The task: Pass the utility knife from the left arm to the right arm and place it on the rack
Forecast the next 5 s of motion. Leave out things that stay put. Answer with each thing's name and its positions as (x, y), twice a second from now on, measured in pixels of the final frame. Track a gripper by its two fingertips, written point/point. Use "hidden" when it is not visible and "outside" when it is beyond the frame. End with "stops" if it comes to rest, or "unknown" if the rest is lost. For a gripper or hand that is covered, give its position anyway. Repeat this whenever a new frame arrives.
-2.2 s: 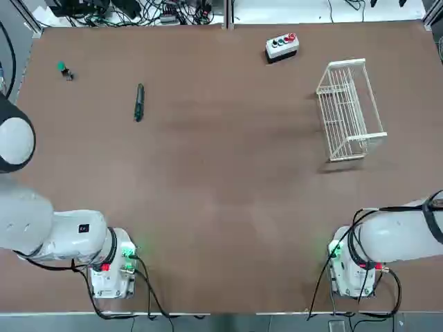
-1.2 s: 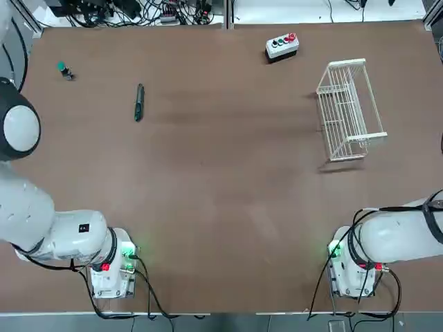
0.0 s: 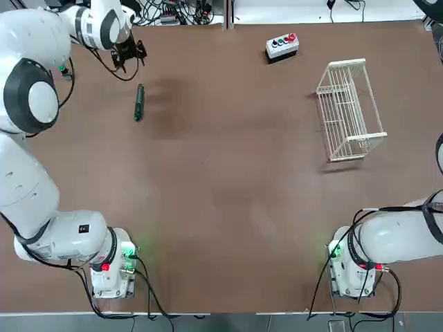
dark green utility knife: (139, 102) (139, 102) (139, 102) (139, 102) (139, 102) (139, 102) (139, 102) (139, 99) (139, 80) (154, 56) (182, 41)
left gripper: (125, 72)/(144, 65) (132, 92)/(150, 85) (132, 99)/(148, 93) (133, 101)/(145, 96) (135, 101)/(143, 98) (135, 101)/(143, 98) (135, 101)/(143, 98) (135, 98)/(142, 95) (134, 79)/(142, 76) (147, 56)/(155, 52) (175, 47)/(179, 41)
right gripper: (330, 8)/(350, 0) (328, 8)/(346, 0) (325, 11)/(336, 0) (314, 17)/(321, 1) (302, 21)/(306, 4) (293, 21)/(296, 4) (289, 19)/(291, 2) (286, 17)/(288, 1) (285, 19)/(286, 2) (275, 24)/(277, 6) (252, 30)/(258, 10)

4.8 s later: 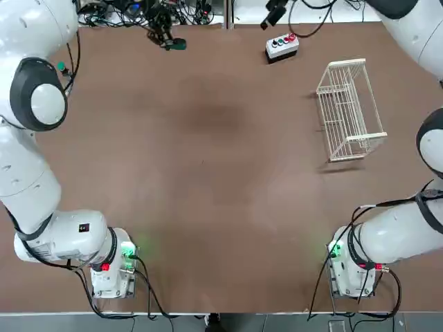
dark green utility knife: (171, 44) (198, 37) (208, 40) (213, 42) (214, 42) (213, 41) (213, 42) (213, 42) (213, 41) (214, 40) (217, 33)
left gripper: (164, 48)/(170, 43) (190, 45)/(194, 37) (200, 47)/(203, 40) (206, 49)/(208, 41) (207, 49)/(209, 41) (207, 48)/(209, 41) (207, 48)/(209, 41) (206, 48)/(208, 40) (204, 48)/(209, 38) (202, 47)/(210, 30) (189, 40)/(200, 22)
right gripper: (263, 28)/(267, 8) (236, 32)/(244, 13) (222, 36)/(228, 21) (215, 43)/(220, 28) (217, 48)/(221, 33) (219, 49)/(221, 35) (220, 47)/(221, 37) (220, 46)/(221, 37) (220, 45)/(221, 36) (221, 44)/(221, 35) (224, 39)/(224, 29)

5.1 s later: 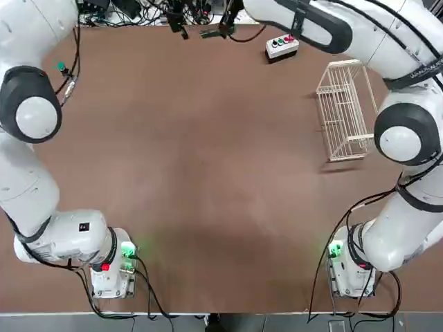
dark green utility knife: (217, 32) (264, 10) (294, 31) (324, 53) (354, 74) (353, 79) (351, 83) (350, 86) (348, 90) stops
left gripper: (186, 39)/(197, 20) (137, 29)/(150, 10) (115, 26)/(131, 9) (94, 23)/(112, 9) (72, 19)/(93, 8) (73, 19)/(95, 11) stops
right gripper: (224, 37)/(224, 28) (269, 15)/(270, 6) (300, 35)/(299, 27) (330, 56)/(328, 49) (361, 77)/(357, 71) (359, 83)/(357, 76) (355, 89)/(357, 81) (351, 93)/(355, 86) (349, 94)/(354, 90) (350, 89)/(360, 87) (358, 69)/(374, 69)

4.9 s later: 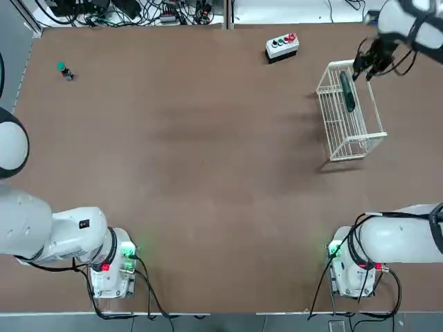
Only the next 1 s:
right gripper: (354, 80)/(368, 80) (376, 25)/(400, 26) (385, 10)/(411, 9)

